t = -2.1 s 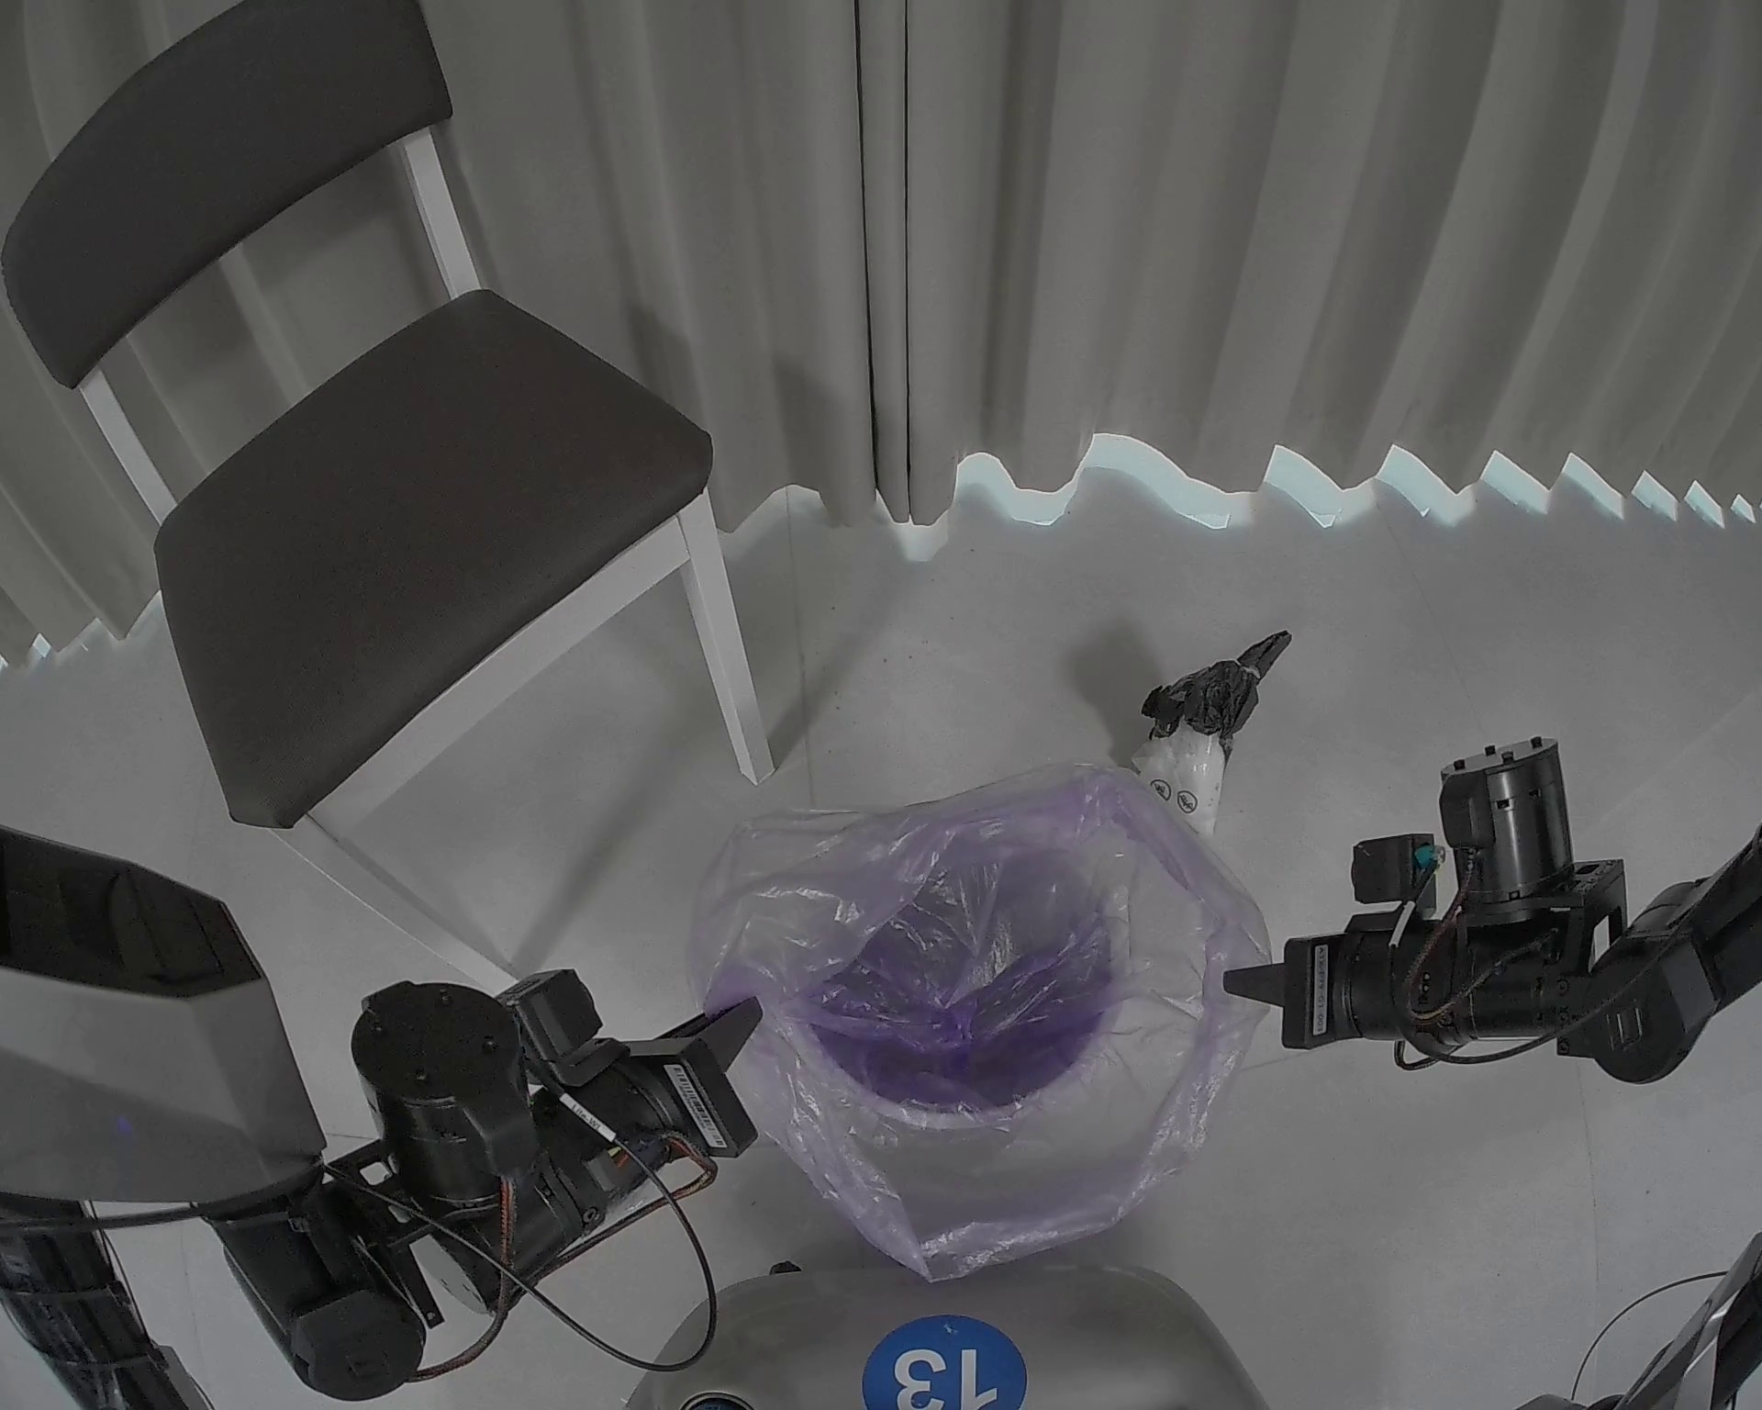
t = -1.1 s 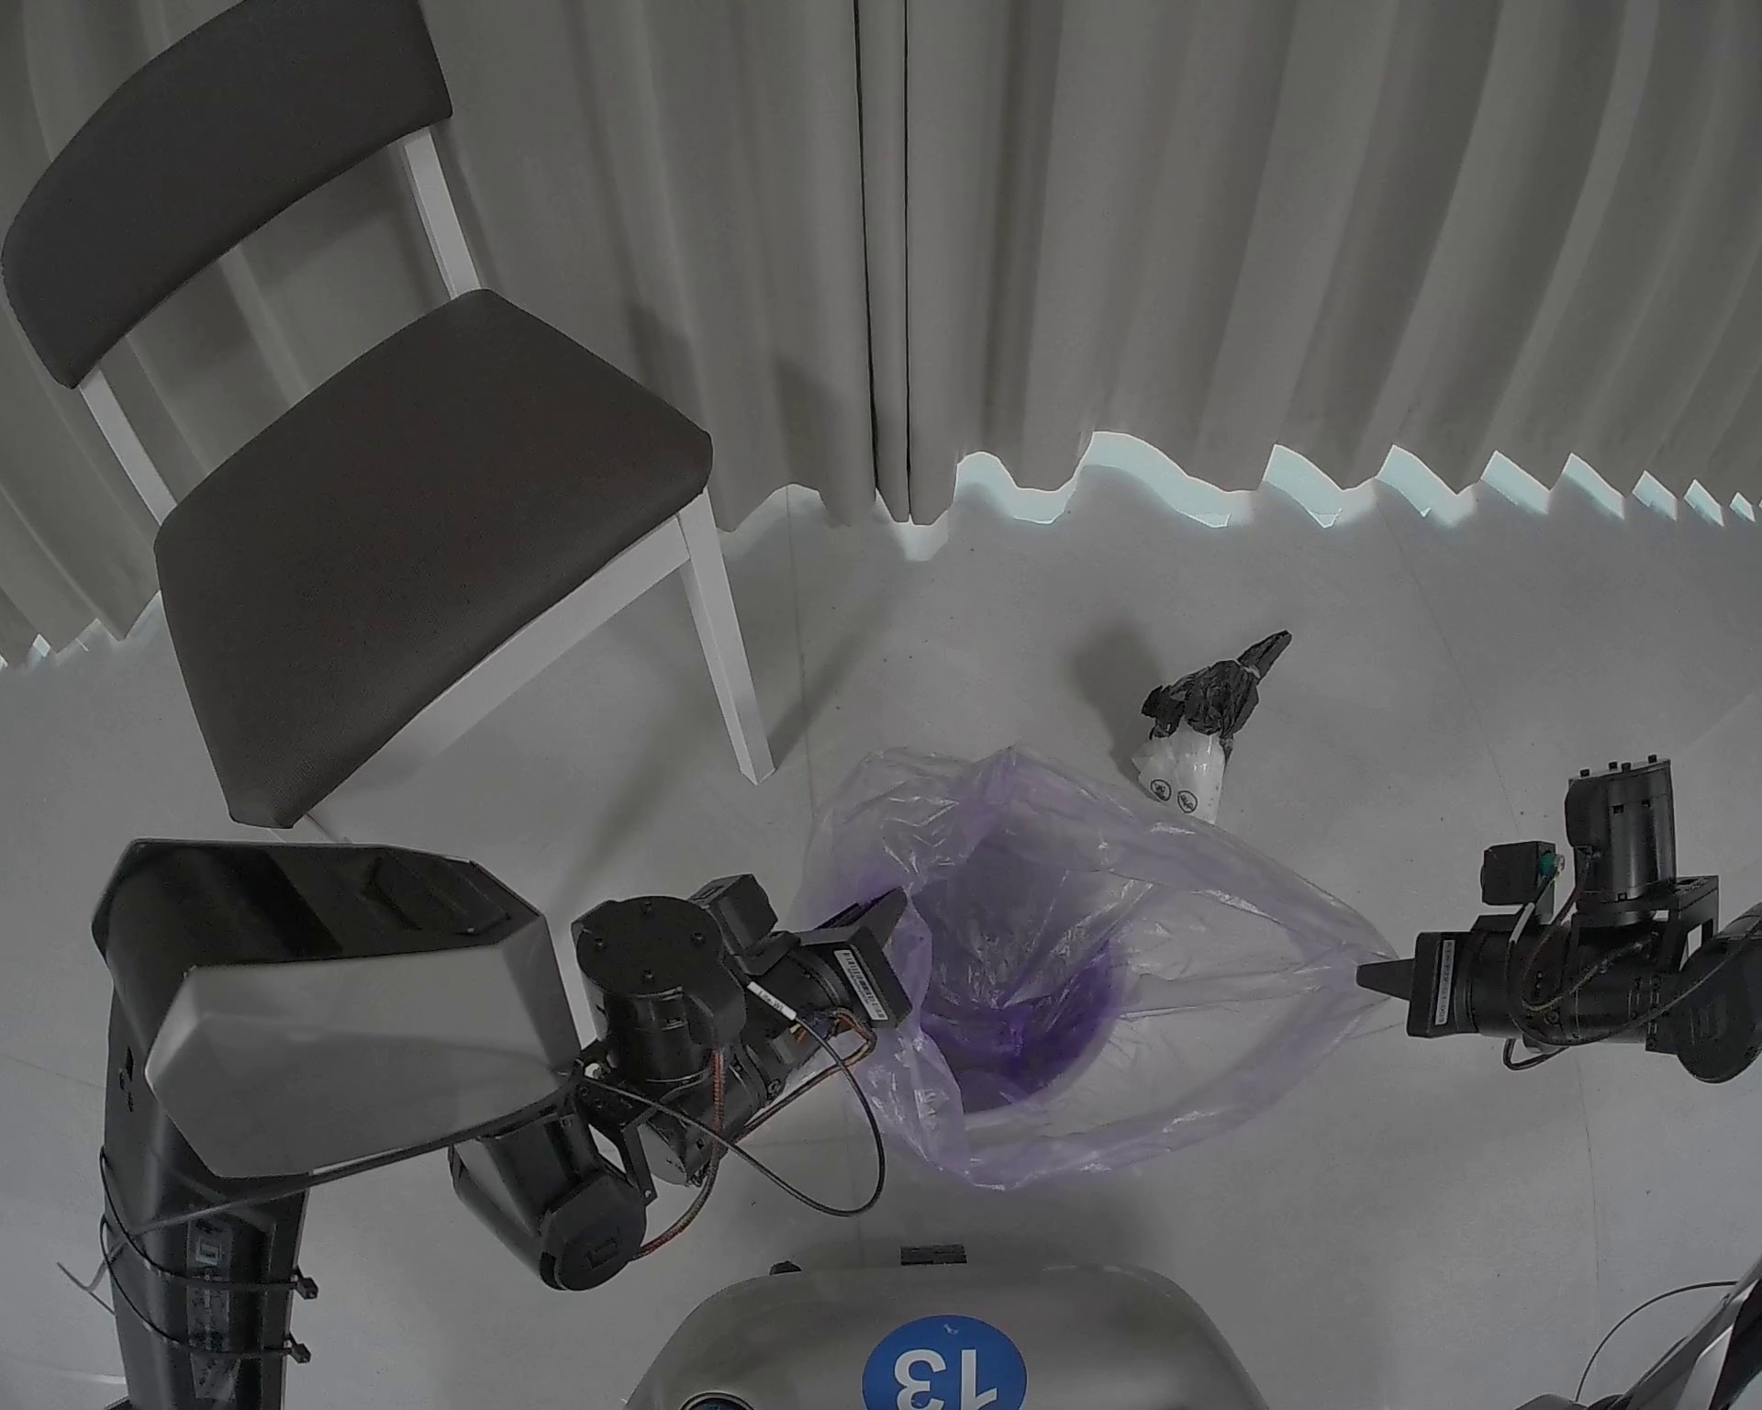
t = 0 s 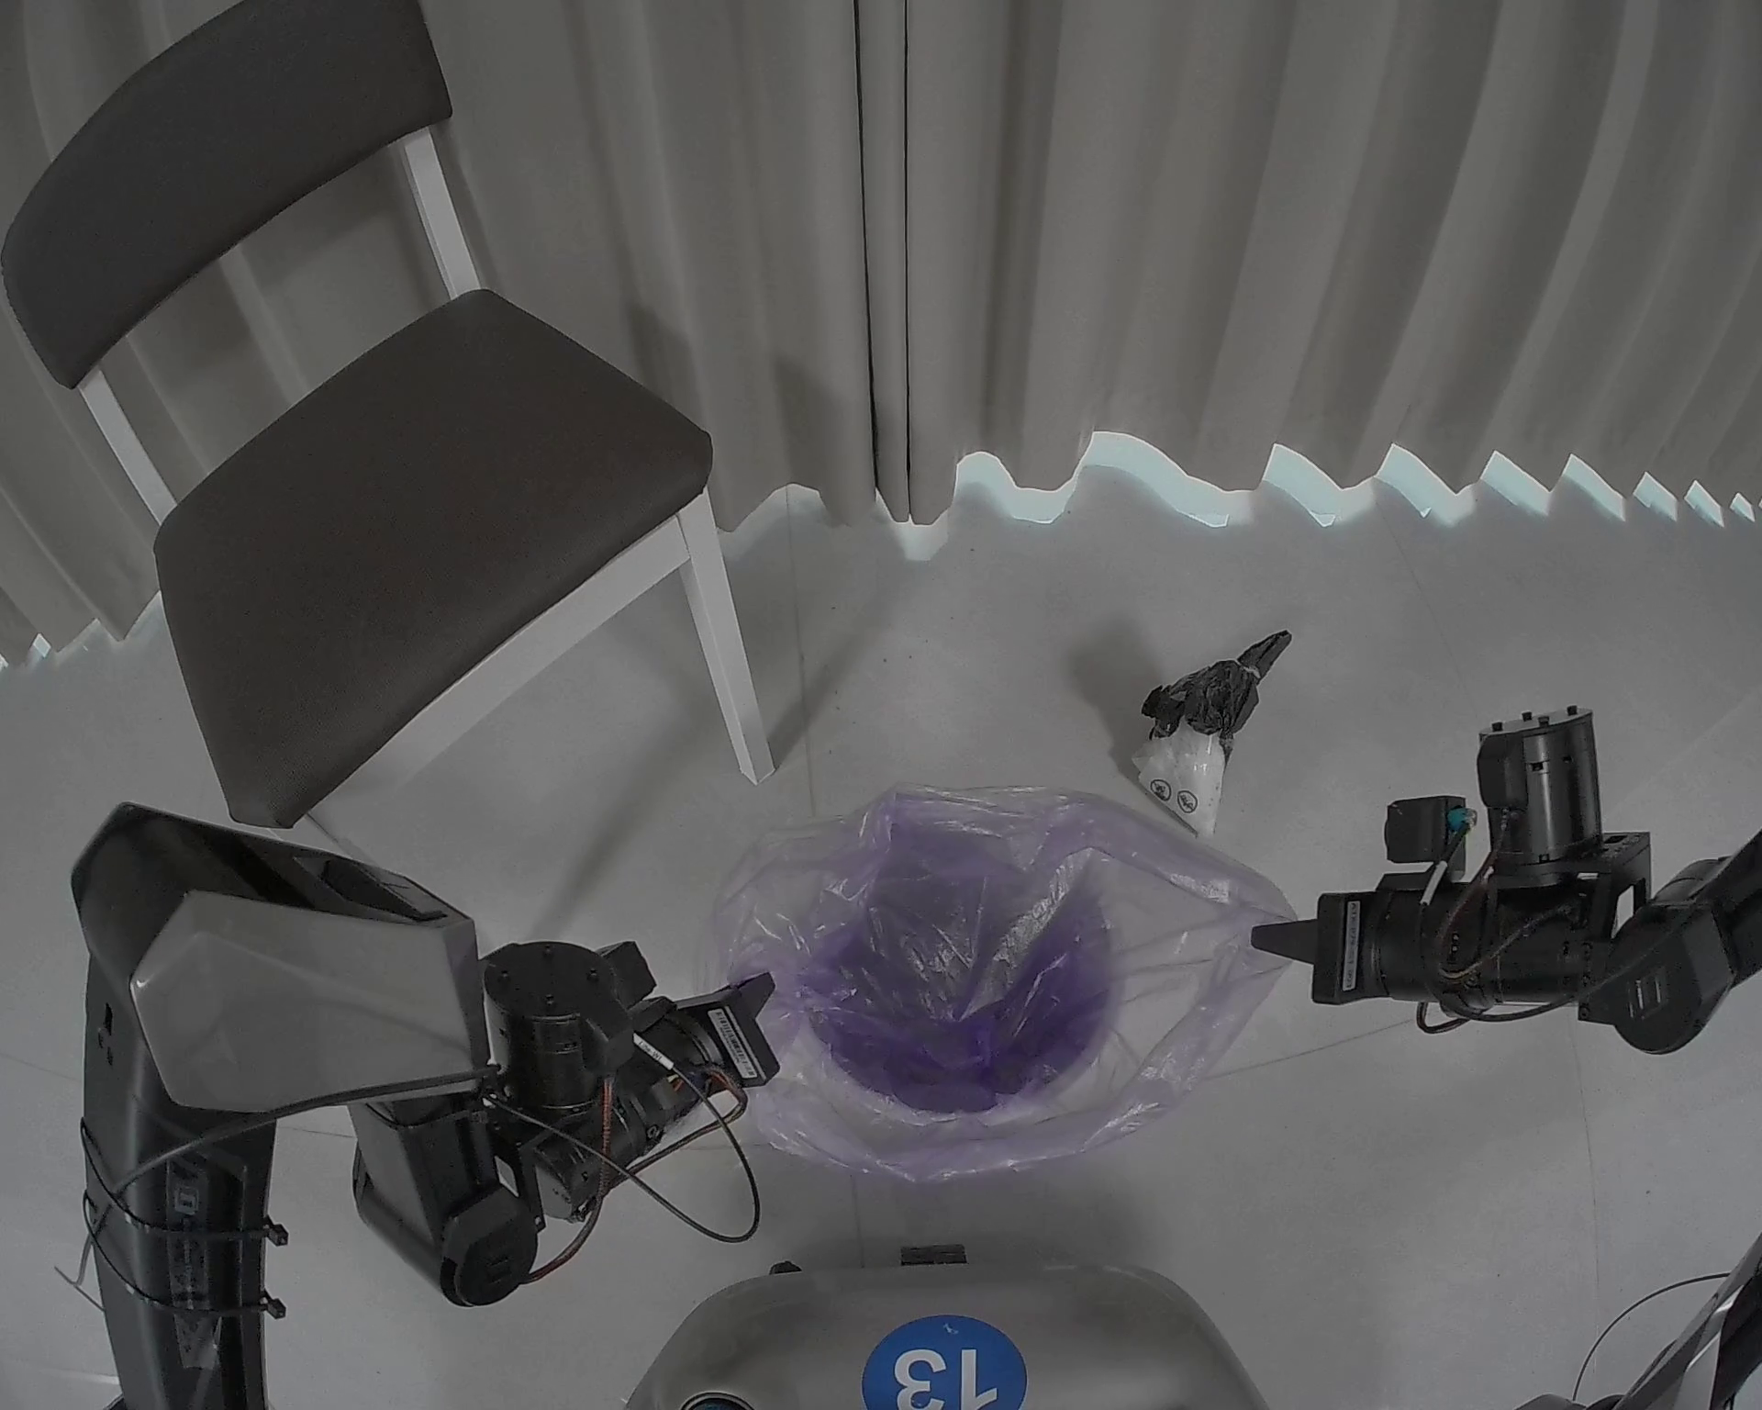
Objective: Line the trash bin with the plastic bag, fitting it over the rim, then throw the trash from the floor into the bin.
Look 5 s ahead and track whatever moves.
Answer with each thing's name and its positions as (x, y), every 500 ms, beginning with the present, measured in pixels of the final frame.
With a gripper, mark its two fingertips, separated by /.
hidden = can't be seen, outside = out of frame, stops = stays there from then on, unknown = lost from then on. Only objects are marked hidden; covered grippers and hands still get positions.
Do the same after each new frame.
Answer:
purple translucent plastic bag: (994, 978) (1004, 980) (1024, 971) (1026, 964) (992, 974) (980, 988) (969, 1005) (976, 1021) (976, 1033) (954, 1025) (955, 1030)
robot's left gripper: (762, 988)/(768, 987) (793, 960)/(799, 959) (865, 916)/(871, 916) (839, 932)/(845, 932) (766, 979)/(772, 978) (760, 989)/(765, 989) (744, 982)/(750, 981) (744, 1005)/(750, 1005) (752, 1034)/(758, 1033) (700, 980)/(706, 979) (723, 1007)/(728, 1007)
robot's right gripper: (1251, 946)/(1255, 946) (1252, 975)/(1256, 975) (1342, 987)/(1346, 987) (1303, 979)/(1307, 979) (1214, 959)/(1219, 959) (1222, 1013)/(1226, 1012) (1208, 1008)/(1213, 1008) (1228, 1039)/(1232, 1039) (1213, 1065)/(1218, 1064) (1183, 1052)/(1188, 1051) (1181, 1062)/(1185, 1062)

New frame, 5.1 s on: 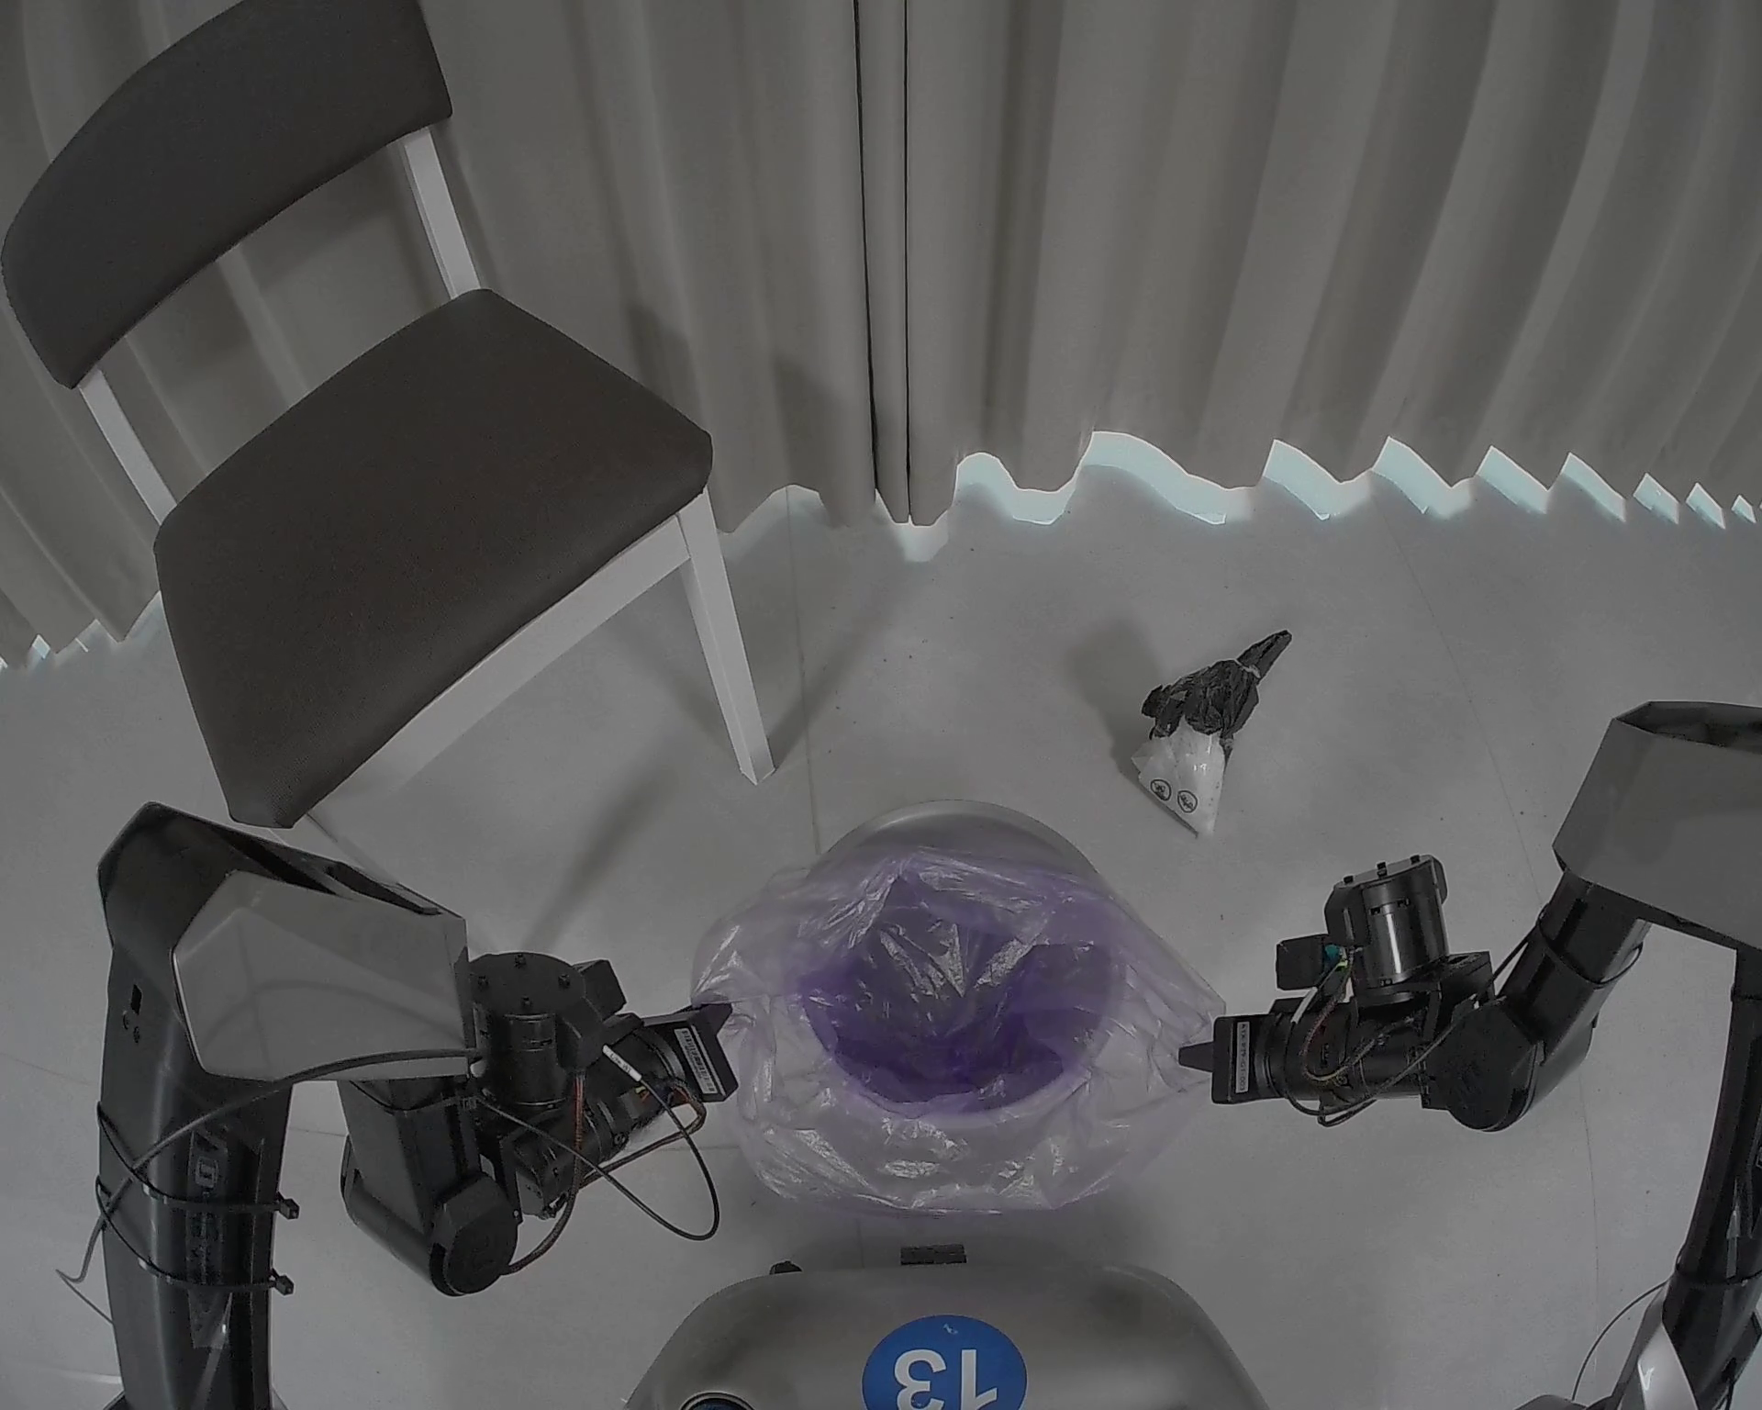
purple translucent plastic bag: (958, 1033) (960, 1029) (962, 1027) (964, 1025) (966, 1023) (965, 1016) (964, 1010) (973, 960) stops
robot's left gripper: (724, 1009)/(729, 1009) (723, 1007)/(729, 1006) (726, 1015)/(731, 1014) (721, 1018)/(736, 1017) (668, 1012)/(780, 998) (663, 1011)/(776, 996) (663, 1010)/(776, 996) (663, 1011)/(776, 997) (662, 1007)/(775, 993) (675, 972)/(790, 959) (707, 898)/(839, 916)
robot's right gripper: (1183, 1063)/(1188, 1063) (1156, 1058)/(1236, 1050) (1199, 1011)/(1299, 992) (1121, 906)/(1239, 892) (1029, 878)/(1139, 798) (1010, 949)/(1107, 855) (1059, 880)/(1063, 876) (1058, 759)/(1064, 756) (1000, 782)/(1093, 732) (1027, 826)/(1149, 766) (1075, 867)/(1204, 819)

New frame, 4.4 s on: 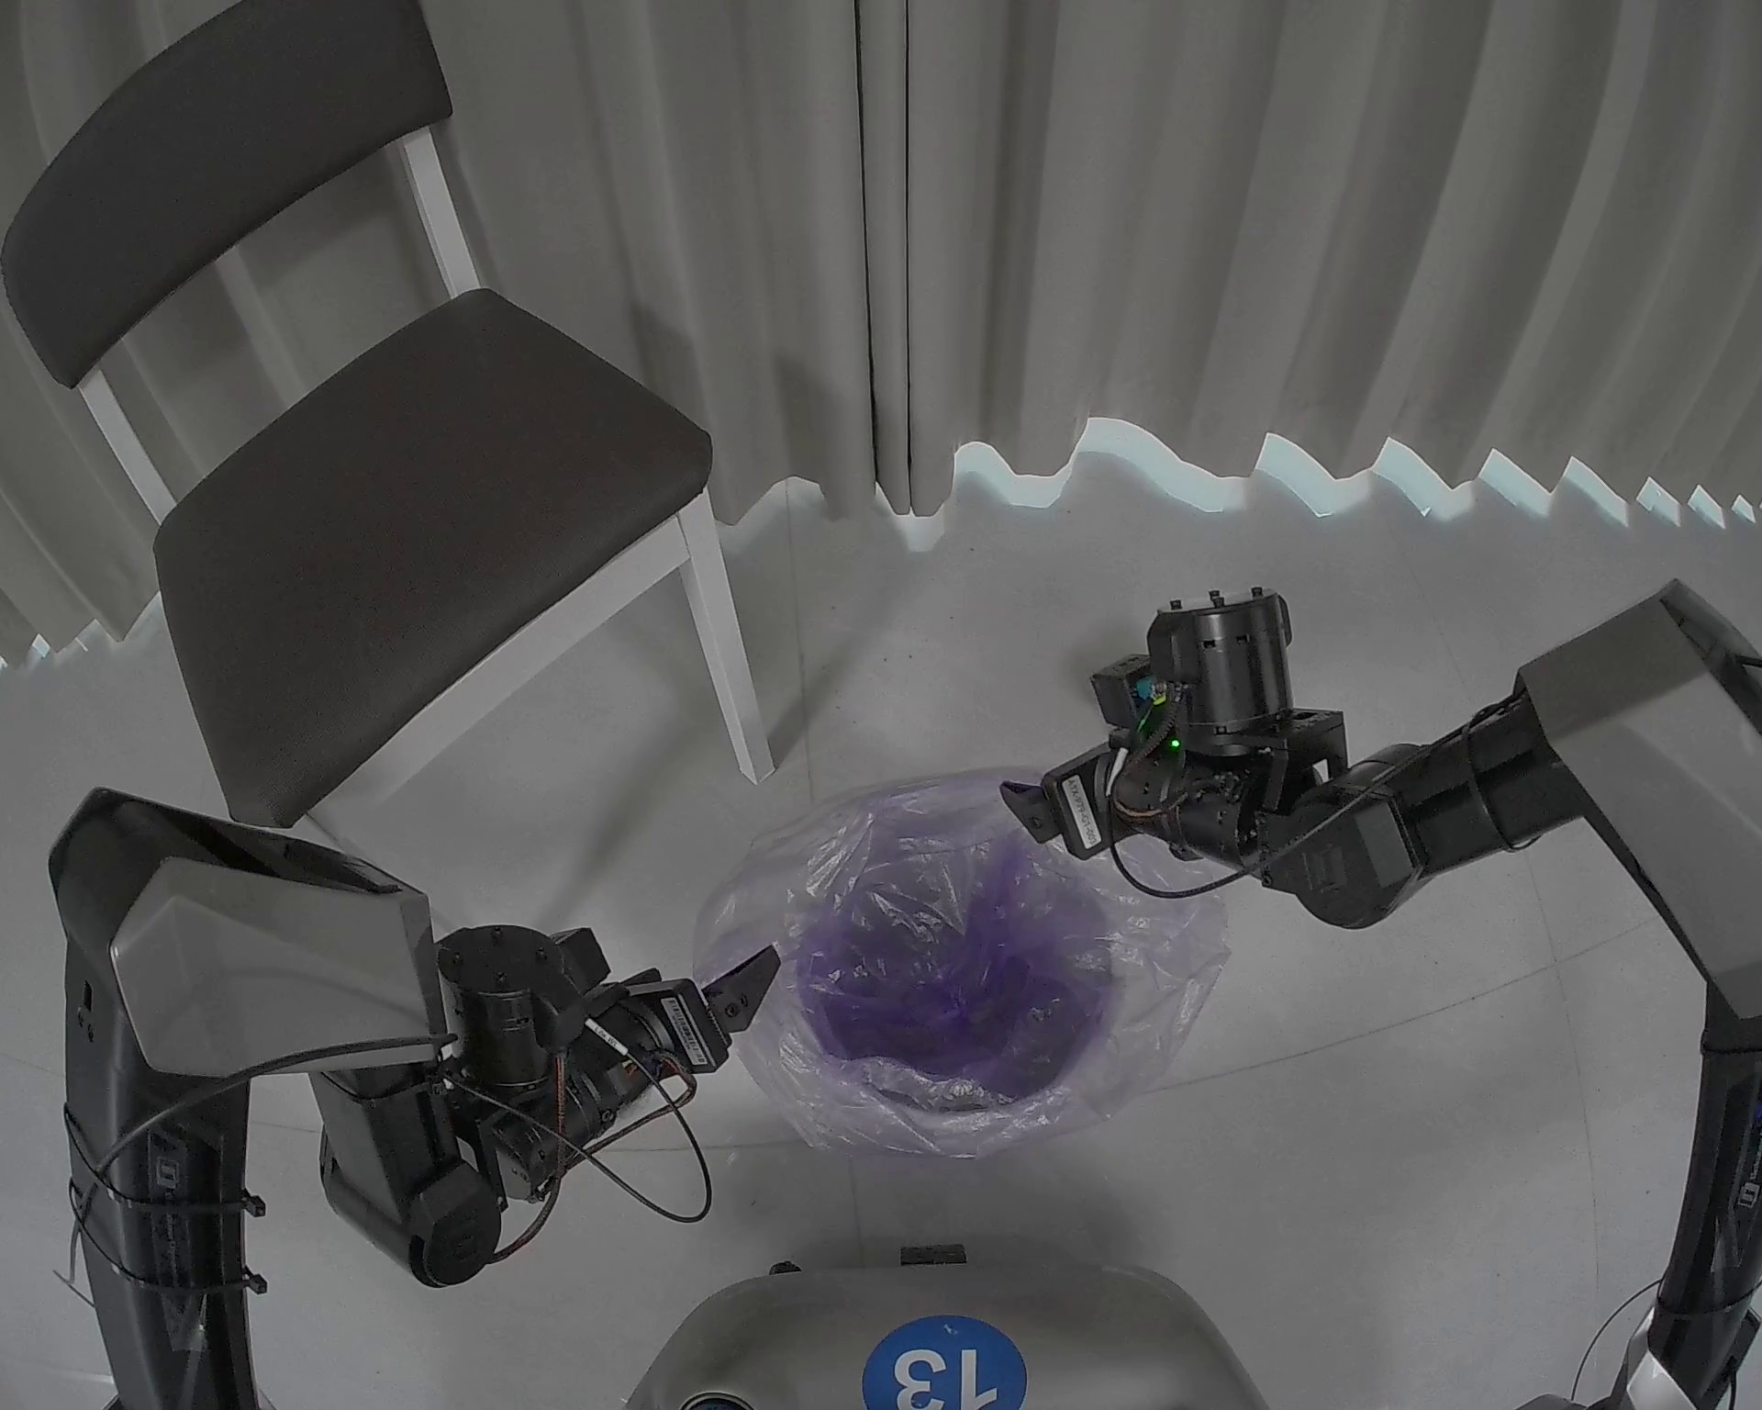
purple translucent plastic bag: (964, 961) (964, 961) (964, 961) (964, 961) (964, 961) (962, 960) (955, 957) (955, 968) (954, 985) stops
robot's left gripper: (665, 979)/(779, 964) (706, 906)/(836, 920) (732, 852)/(869, 871) (768, 810)/(910, 830) (736, 819)/(871, 843) (700, 812)/(829, 831) (693, 811)/(819, 828) (681, 830)/(801, 847) (666, 850)/(783, 865) (654, 869)/(771, 884) (640, 854)/(758, 866)
robot's right gripper: (1013, 801)/(1135, 741) (1074, 877)/(1202, 824) (1081, 863)/(1209, 823) (1043, 856)/(1165, 814) (1049, 839)/(1168, 801) (1078, 832)/(1193, 794) (1075, 824)/(1187, 789) (1081, 843)/(1188, 810) (1090, 867)/(1196, 834) (1083, 878)/(1189, 854) (1086, 862)/(1193, 847)

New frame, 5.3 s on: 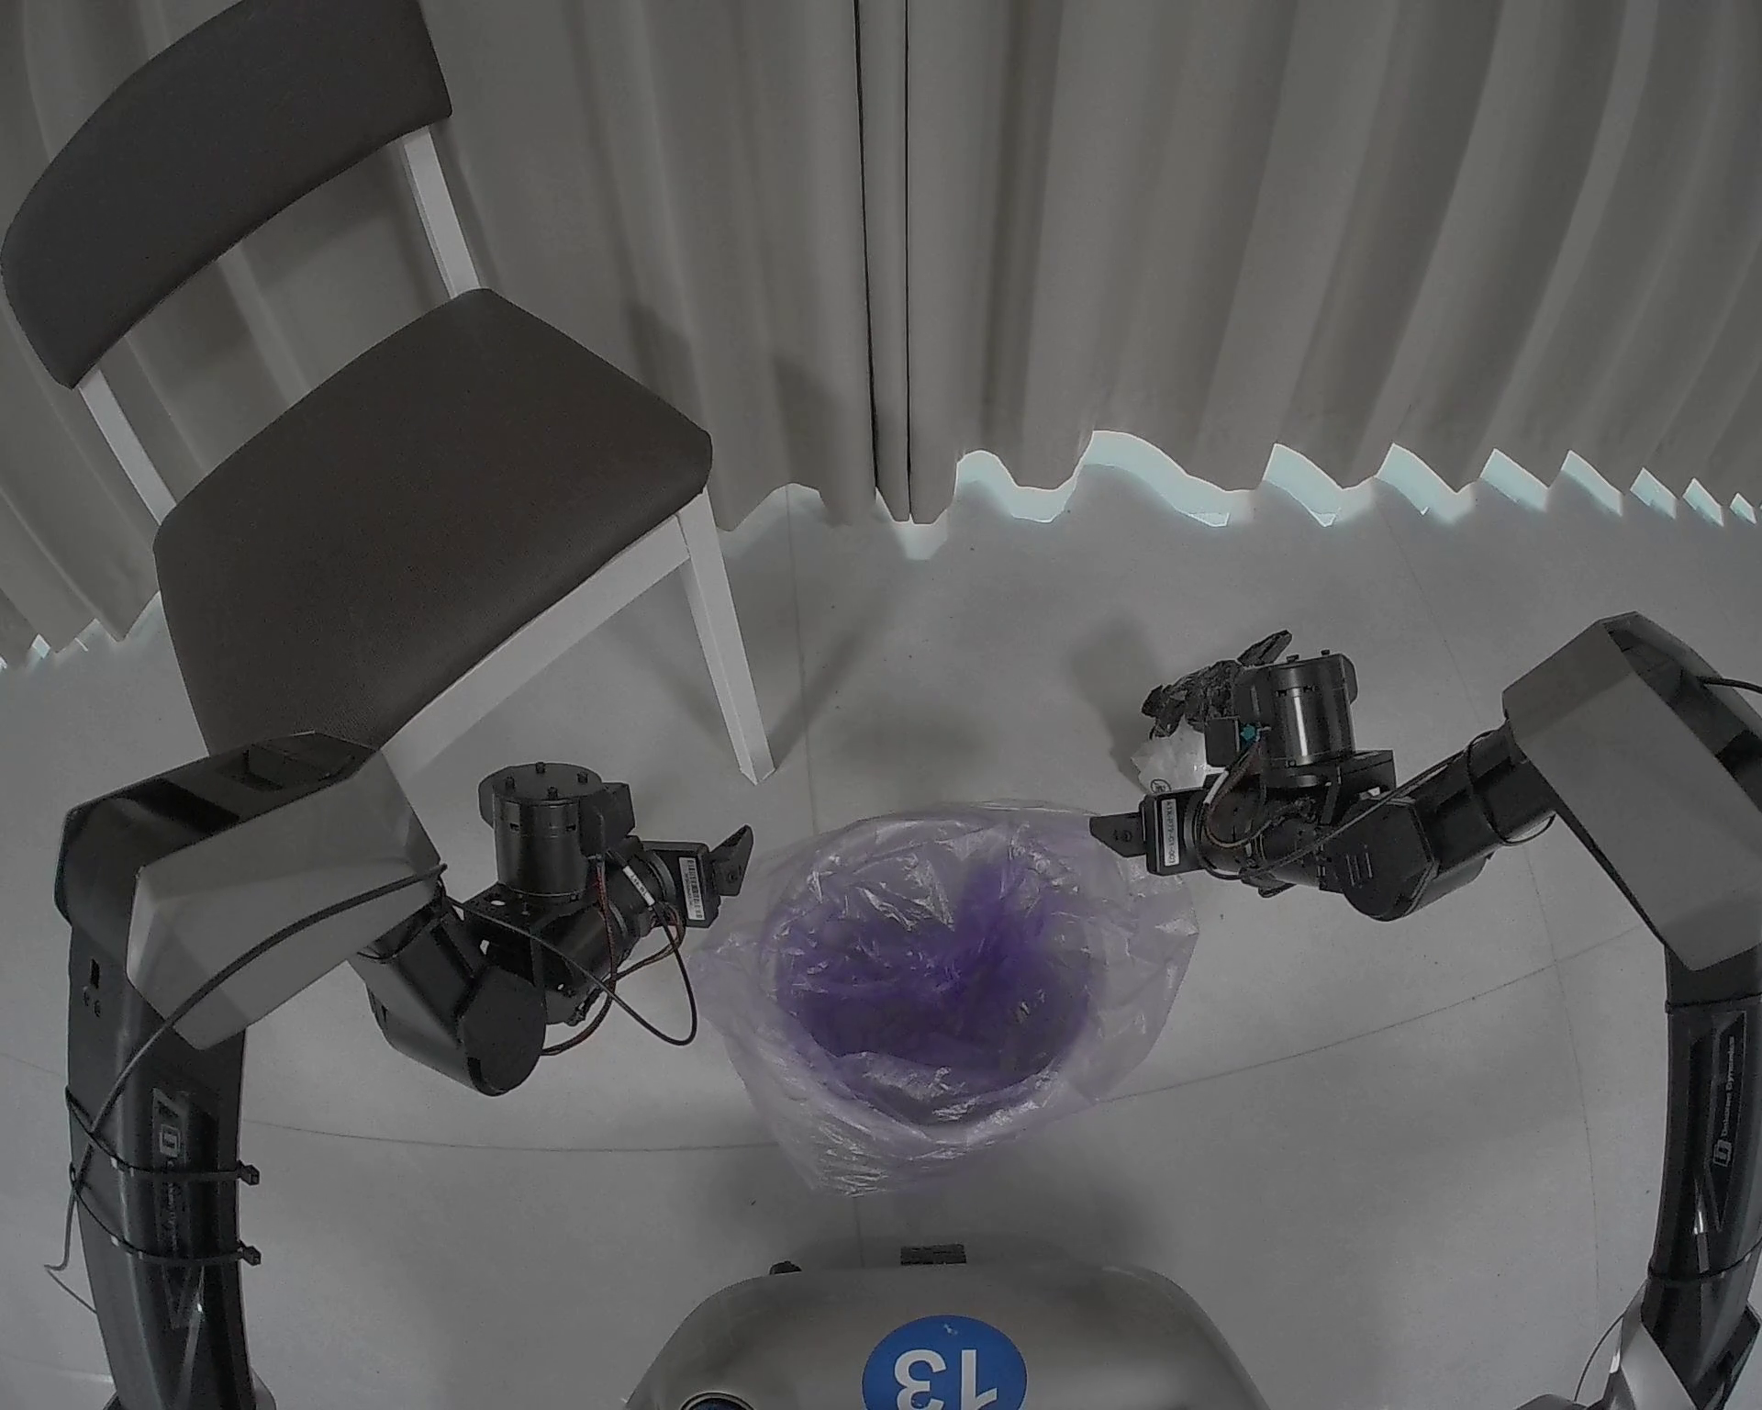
purple translucent plastic bag: (944, 989) (942, 991) (939, 997) (930, 1002) (917, 1002) (908, 1001) (907, 987) (902, 956) (898, 925) stops
small round trash bin: (933, 975) (933, 975) (933, 975) (931, 976) (923, 979) (917, 980) (917, 967) (917, 932) (917, 898) stops
robot's left gripper: (625, 838)/(746, 844) (618, 887)/(742, 901) (609, 950)/(731, 969) (632, 979)/(748, 997) (633, 980)/(745, 995) (617, 973)/(732, 989) (571, 964)/(694, 983) (554, 972)/(682, 999) (560, 996)/(692, 1025) (561, 1010)/(694, 1040) (559, 1012)/(691, 1041)
robot's right gripper: (1097, 829)/(1206, 816) (1123, 859)/(1234, 841) (1146, 947)/(1254, 920) (1110, 963)/(1214, 938) (1063, 981)/(1164, 955) (1109, 957)/(1214, 933) (1115, 873)/(1235, 841) (920, 962)/(1058, 893) (856, 1025)/(982, 950) (820, 1017)/(939, 952) (825, 1008)/(936, 966)

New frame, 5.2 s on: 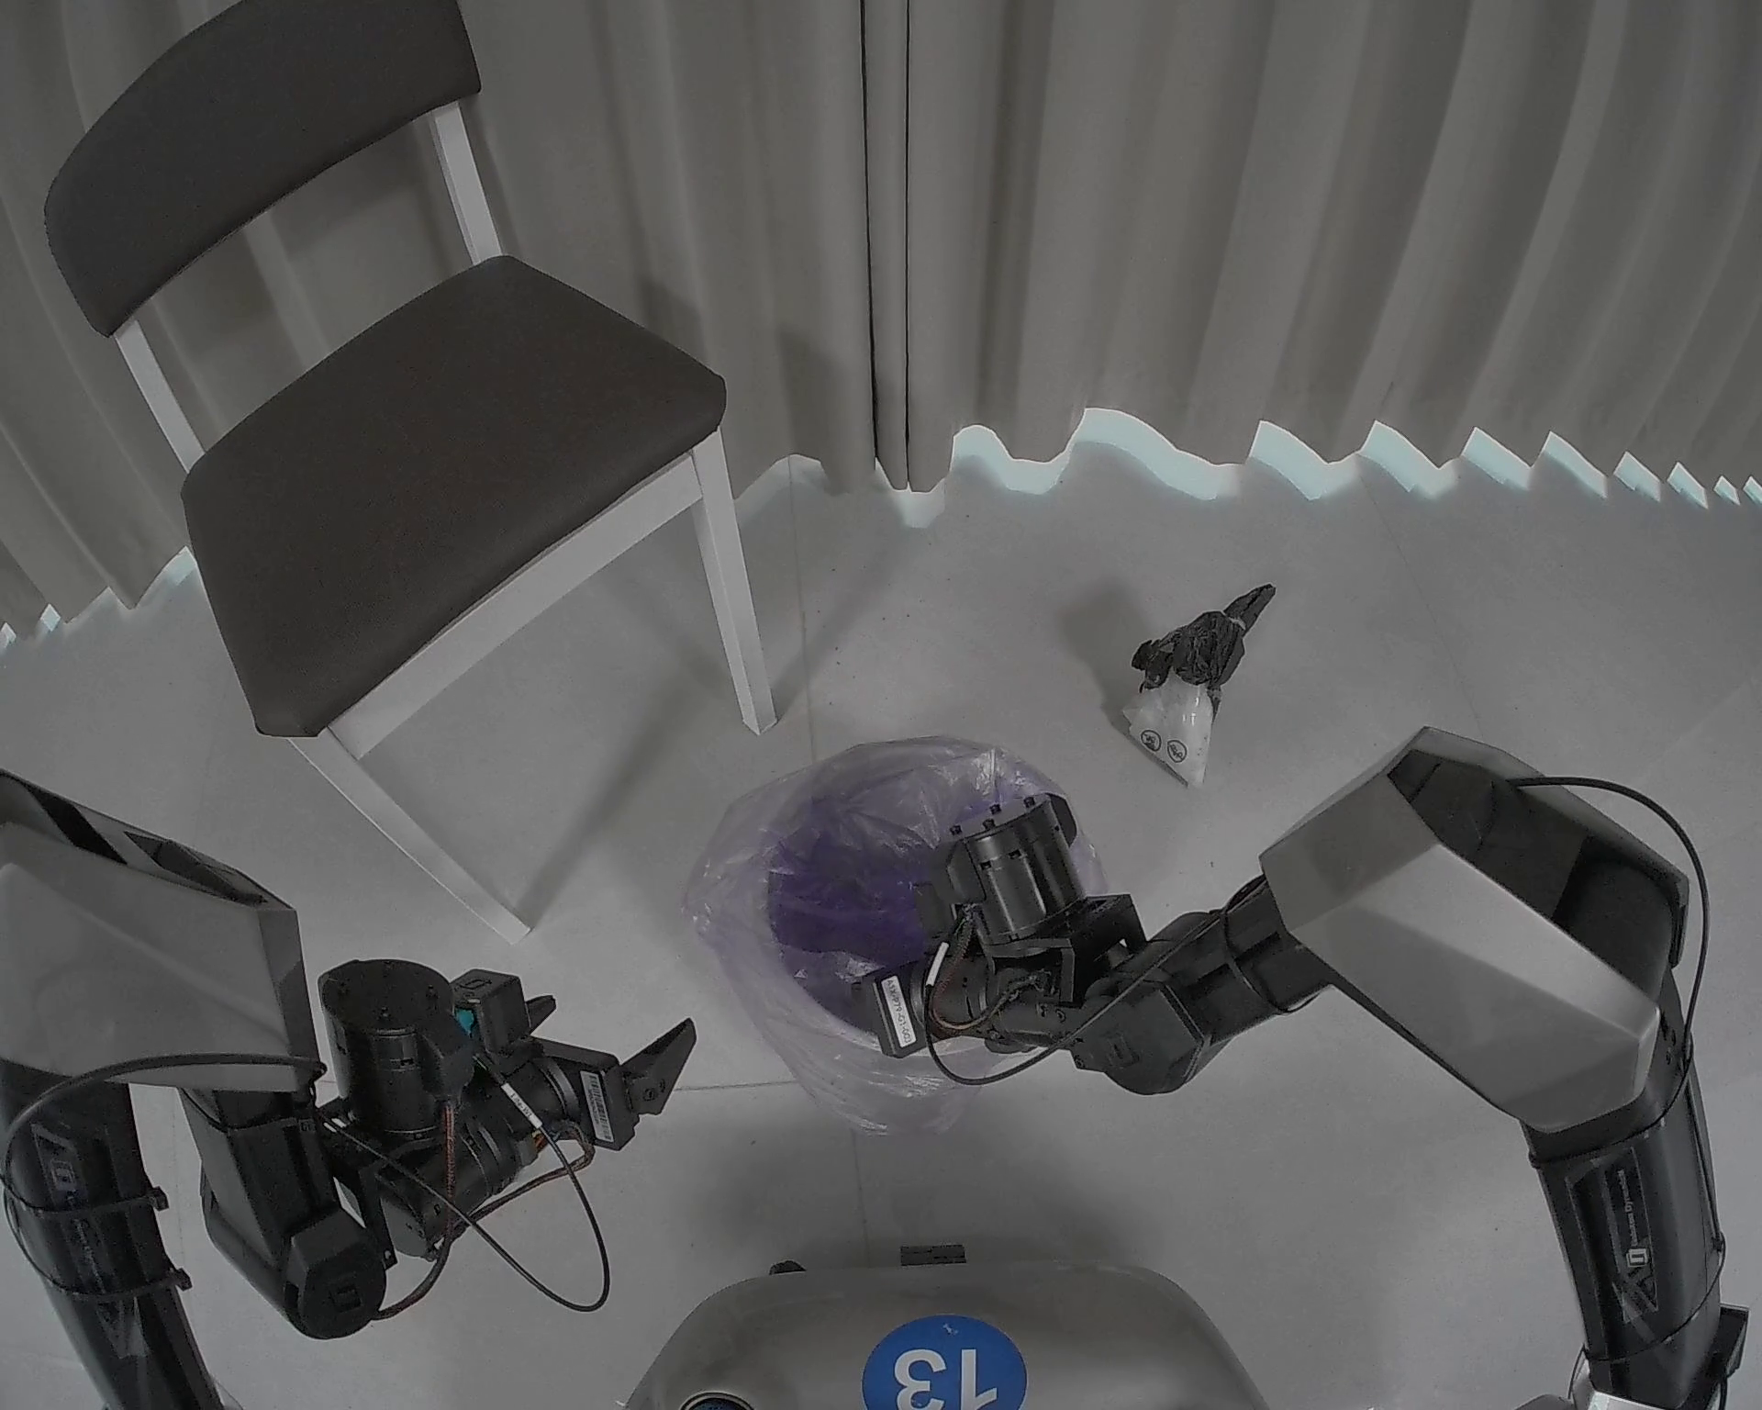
robot's left gripper: (558, 1011)/(690, 1040) (558, 1013)/(690, 1040) (558, 1013)/(691, 1040) (558, 1015)/(690, 1041) (558, 1016)/(690, 1042) (558, 1014)/(690, 1041) (556, 1013)/(688, 1039) (553, 1013)/(685, 1038) (571, 982)/(702, 1003) stops
robot's right gripper: (866, 993)/(901, 980) (877, 1000)/(883, 998) (841, 1065)/(847, 1062) (836, 1107)/(842, 1103) (837, 1100)/(843, 1097) (807, 1120)/(869, 1076) (785, 1164)/(895, 1081) (810, 1105)/(936, 1012) (1046, 942)/(1171, 876) (1112, 1001)/(1195, 897) (1077, 1051)/(1148, 944)

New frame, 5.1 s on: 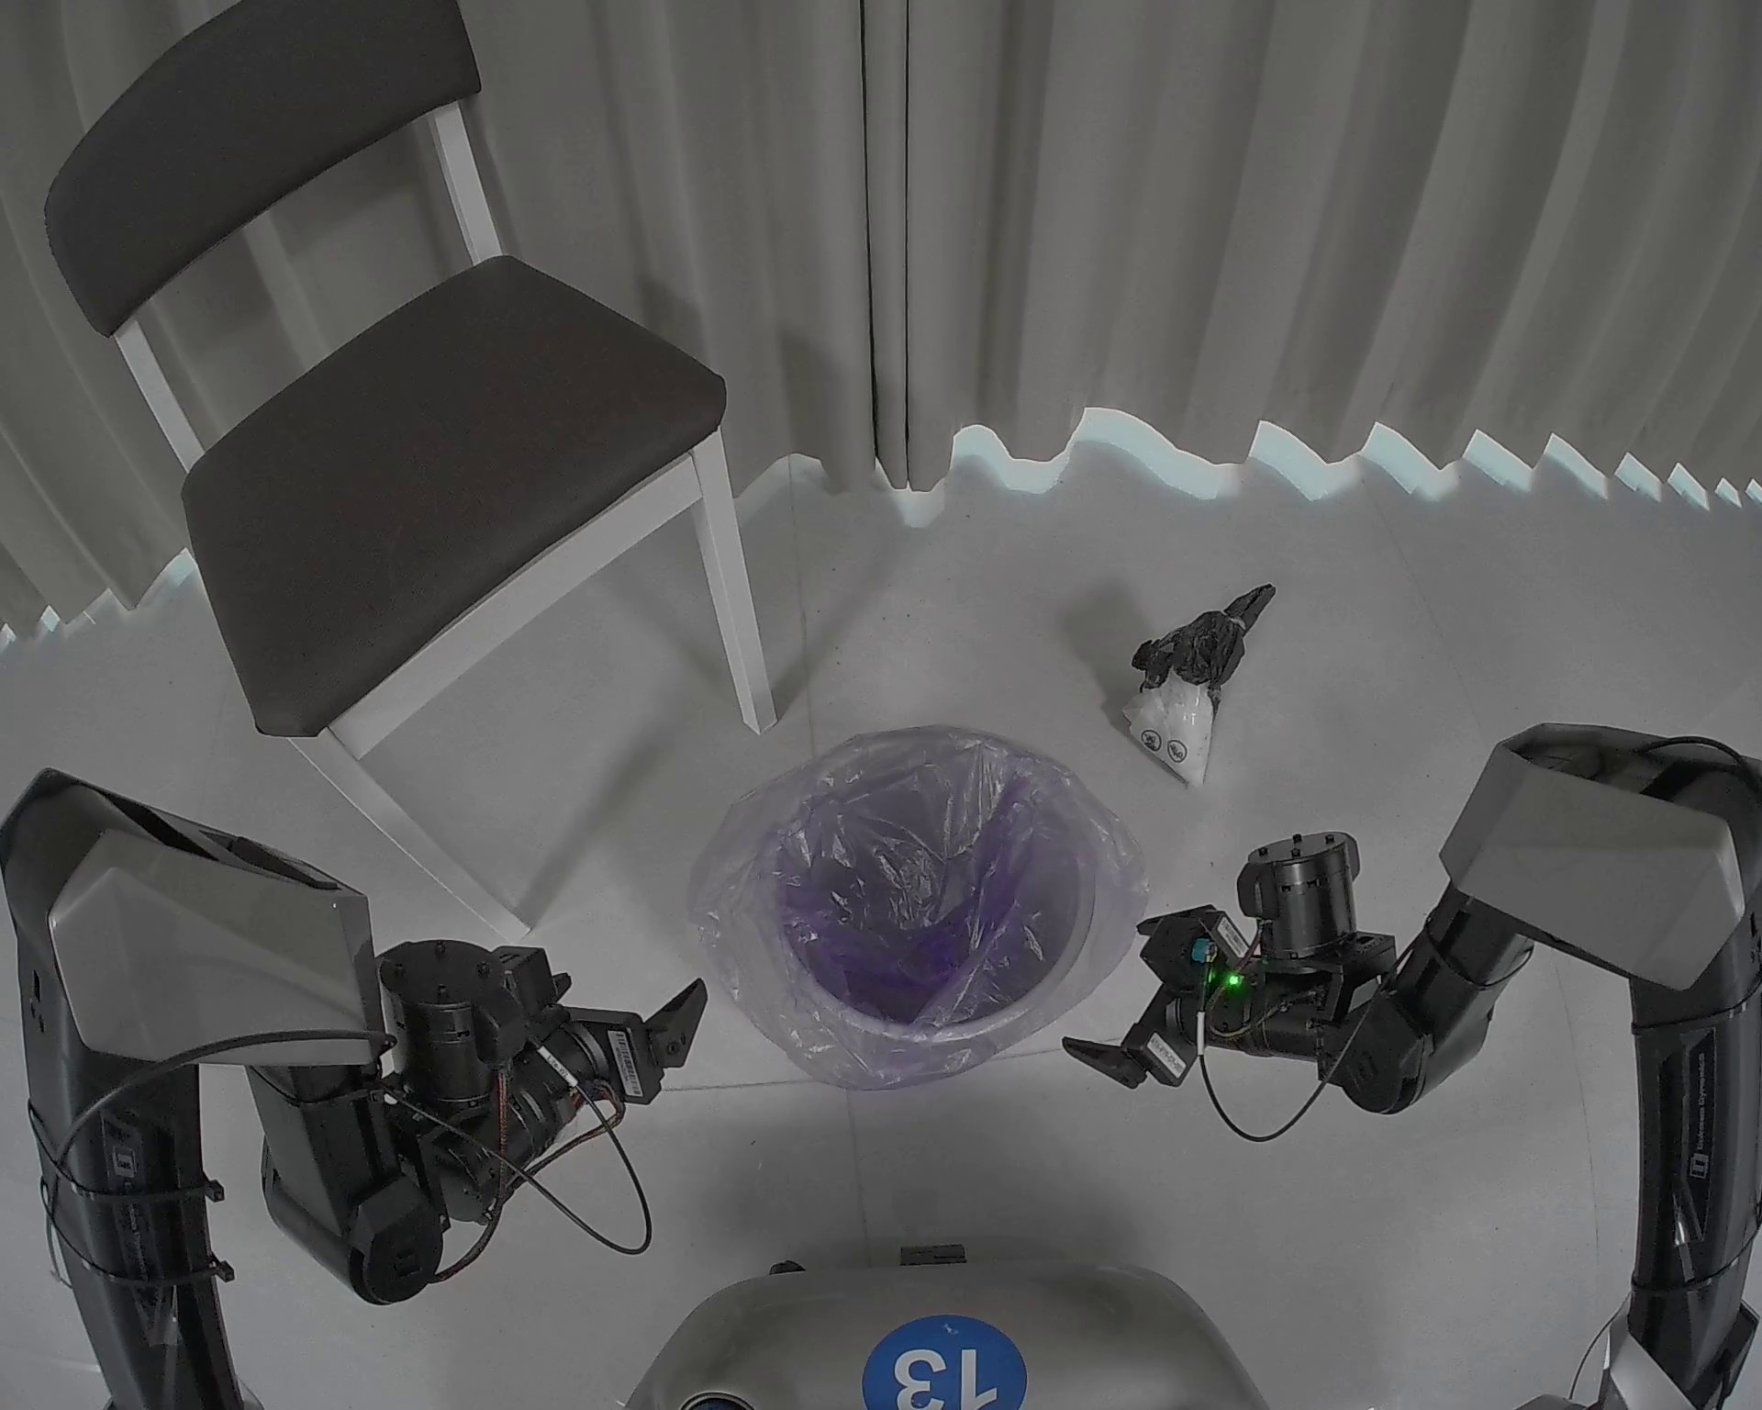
robot's left gripper: (574, 987)/(702, 998) (572, 987)/(700, 997) (572, 988)/(700, 997) (567, 981)/(694, 989) (568, 981)/(694, 988) (563, 972)/(688, 977) (576, 944)/(698, 947) (605, 888)/(723, 885) (640, 909)/(751, 913) (595, 914)/(711, 918) (596, 870)/(734, 883)
robot's right gripper: (1066, 1045)/(1137, 939) (1035, 1046)/(1106, 942) (1064, 1010)/(1068, 1005) (1073, 994)/(1077, 990) (1082, 995)/(1086, 991) (1055, 1007)/(1103, 950) (1090, 1011)/(1167, 921) (1110, 872)/(1214, 809) (1101, 842)/(1209, 777) (1059, 853)/(1174, 788) (956, 890)/(1088, 833)

